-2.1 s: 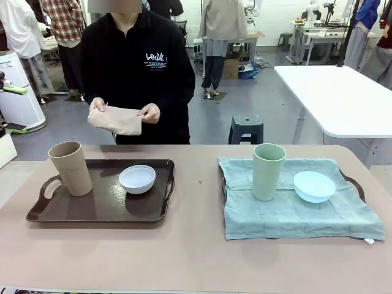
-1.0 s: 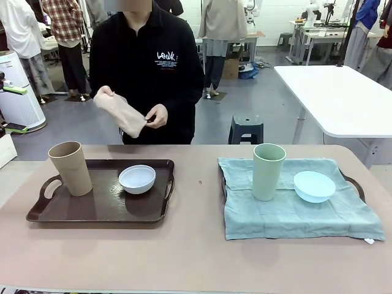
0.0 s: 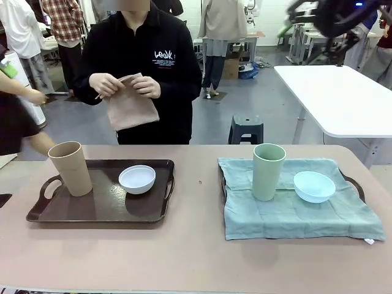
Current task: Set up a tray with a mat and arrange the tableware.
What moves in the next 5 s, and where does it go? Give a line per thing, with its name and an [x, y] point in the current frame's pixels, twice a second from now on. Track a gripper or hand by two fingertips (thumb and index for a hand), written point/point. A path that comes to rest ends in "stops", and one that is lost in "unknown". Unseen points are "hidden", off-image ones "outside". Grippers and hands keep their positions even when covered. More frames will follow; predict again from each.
beige cloth mat: [130, 105] [129, 101] [121, 96] [124, 103] [124, 104] [125, 106] [127, 108] [127, 108] [124, 102] [123, 100] [126, 99]
hand on the left: [121, 84]/[124, 86] [113, 76]/[117, 80] [116, 72]/[113, 75] [116, 73]/[113, 77] [117, 75]/[114, 79] [111, 76]/[108, 81] [105, 78]/[103, 83] [97, 78]/[96, 83] [86, 71]/[86, 76] [83, 63]/[86, 70] [97, 62]/[100, 68]
hand on the right: [134, 80]/[131, 83] [140, 86]/[136, 89] [132, 80]/[128, 81] [124, 71]/[119, 75] [124, 76]/[118, 80] [135, 80]/[129, 85] [146, 85]/[141, 89] [157, 88]/[152, 92] [167, 88]/[164, 92] outside outside
robot's left gripper: [12, 77]/outside [8, 83]/outside outside outside [15, 113]/[22, 101] [8, 107]/[14, 96] [5, 108]/[16, 97] [5, 108]/[16, 97] [4, 110]/[17, 97] [15, 130]/[34, 113] [16, 139]/[38, 125]
robot's right gripper: [310, 62]/[284, 36] [323, 63]/[296, 39] [228, 97]/[198, 95] [230, 95]/[200, 92] [184, 126]/[156, 125] [194, 116]/[165, 115] [194, 118]/[165, 116] [189, 129]/[160, 128] [189, 129]/[160, 129] [167, 153]/[137, 151] [170, 149]/[140, 147]

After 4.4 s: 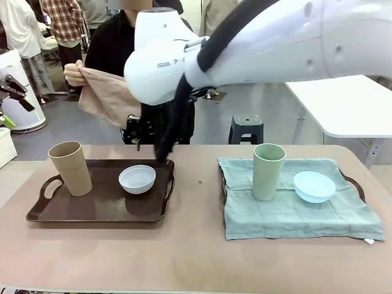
beige cloth mat: [123, 100] [125, 99] [128, 98] [130, 99] [129, 98] [123, 96] [127, 97] [131, 98] [134, 100] [134, 102] [133, 105]
hand on the left: [80, 64]/[83, 70] [95, 62]/[97, 68] [109, 60]/[111, 66] [121, 63]/[124, 67] [107, 59]/[110, 64] [104, 47]/[107, 51] [112, 52]/[115, 55] [120, 58]/[124, 59] [126, 61]/[129, 63] [125, 66]/[129, 67] [109, 70]/[114, 75]
hand on the right: outside outside outside [131, 64]/[128, 67] outside outside outside outside [133, 64]/[126, 68] [134, 65]/[128, 68] [141, 68]/[135, 73]
robot's left gripper: [14, 126]/[32, 110] [14, 133]/[34, 118] [29, 156]/[53, 142] [39, 154]/[59, 139] [39, 154]/[60, 139] [48, 166]/[68, 152] [59, 174]/[79, 161] [60, 175]/[81, 162] [62, 178]/[82, 165] [77, 180]/[83, 176] [78, 179]/[84, 175]
robot's right gripper: [173, 149]/[143, 148] [171, 146]/[141, 145] [168, 158]/[138, 158] [169, 159]/[139, 159] [168, 159]/[138, 159] [166, 167]/[137, 168] [163, 169]/[136, 171] [164, 172]/[137, 175] [165, 175]/[139, 178] [156, 179]/[150, 180] [153, 179]/[153, 179]

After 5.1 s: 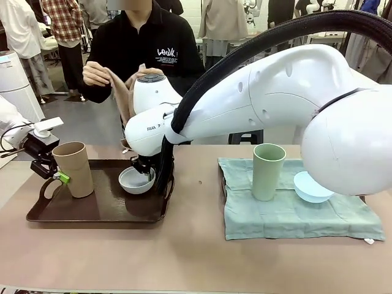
beige cloth mat: [133, 105] [127, 103] [121, 101] [114, 107] [105, 143] [100, 174] [101, 193] [101, 198] [102, 195] stops
tall brown cup: [74, 170] [59, 155] [45, 141] [32, 128] [28, 124] [25, 122] stops
small white bowl: [137, 179] [138, 165] [138, 151] [138, 139] [138, 135] [137, 132] stops
hand on the left: [105, 70]/[110, 77] [87, 64]/[93, 70] [69, 58]/[75, 64] [51, 64]/[58, 71] [38, 123]/[43, 130] [31, 172]/[25, 182] [41, 183]/[25, 192] [67, 159]/[60, 166] [84, 153]/[77, 156] [105, 142]/[100, 145] outside
hand on the right: [142, 69]/[137, 74] outside outside outside outside [160, 169]/[159, 180] [160, 177]/[163, 187] [171, 158]/[174, 164] [174, 153]/[175, 158] [173, 140]/[172, 145] outside
robot's left gripper: [79, 178]/[83, 176] [69, 181]/[87, 169] [64, 175]/[82, 162] [25, 143]/[47, 124] [19, 139]/[41, 120] stops
robot's right gripper: [154, 179]/[152, 179] [155, 176]/[154, 177] [163, 172]/[161, 172] [160, 135]/[159, 135] [163, 131]/[161, 131] [160, 130]/[159, 130] stops

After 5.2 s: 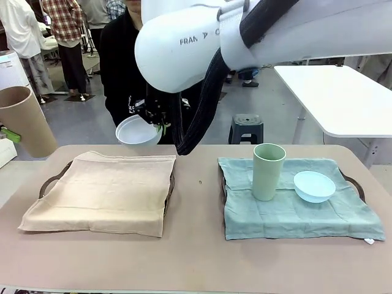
tall brown cup: [25, 121] [47, 143] [64, 147] [81, 152] [85, 157] [86, 162] [88, 166] stops
small white bowl: [139, 132] [139, 158] [139, 167] [140, 177] stops
hand on the left: outside [128, 145]/[124, 149] [133, 144]/[129, 148] [137, 143]/[133, 147] [141, 143]/[137, 147] [144, 142]/[140, 146] [146, 141]/[143, 146] [147, 139]/[143, 143] [146, 136]/[142, 140] [146, 137]/[142, 141] [148, 140]/[144, 143]
hand on the right: outside outside outside [189, 143]/[192, 146] [193, 143]/[196, 146] [199, 142]/[202, 146] [204, 142]/[207, 145] [205, 143]/[208, 145] [204, 143]/[208, 146] outside [205, 143]/[208, 146]
robot's left gripper: [21, 140]/[43, 122] [46, 160]/[65, 143] [51, 165]/[70, 149] [81, 169]/[92, 154] [88, 173]/[97, 157] [88, 178]/[97, 162] [87, 182]/[97, 165] [77, 189]/[88, 174] [59, 181]/[68, 167] [25, 163]/[26, 148] [34, 144]/[29, 132]
robot's right gripper: [162, 133]/[160, 133] [159, 159]/[157, 159] [158, 162]/[157, 162] [158, 178]/[156, 178] [157, 179]/[155, 179] [155, 178]/[154, 178] [165, 175]/[142, 177] [162, 169]/[139, 170] [168, 162]/[140, 165] [178, 156]/[149, 158] [195, 139]/[161, 141]

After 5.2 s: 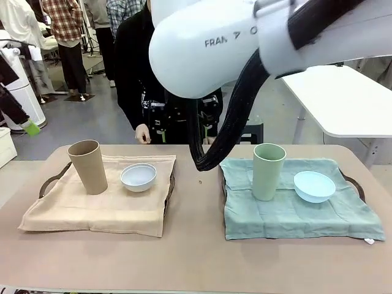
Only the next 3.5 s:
robot's left gripper: [36, 133]/[26, 120] [36, 134]/[27, 121] [36, 134]/[27, 121] [68, 133]/[44, 126] [77, 134]/[52, 128] [45, 70]/[44, 93] [40, 61]/[45, 91] [20, 66]/[24, 104]
robot's right gripper: [203, 137]/[167, 140] [204, 136]/[168, 139] [203, 136]/[167, 139] [239, 128]/[203, 127] [266, 122]/[228, 119] [309, 119]/[284, 92] [315, 116]/[296, 84] [382, 97]/outside

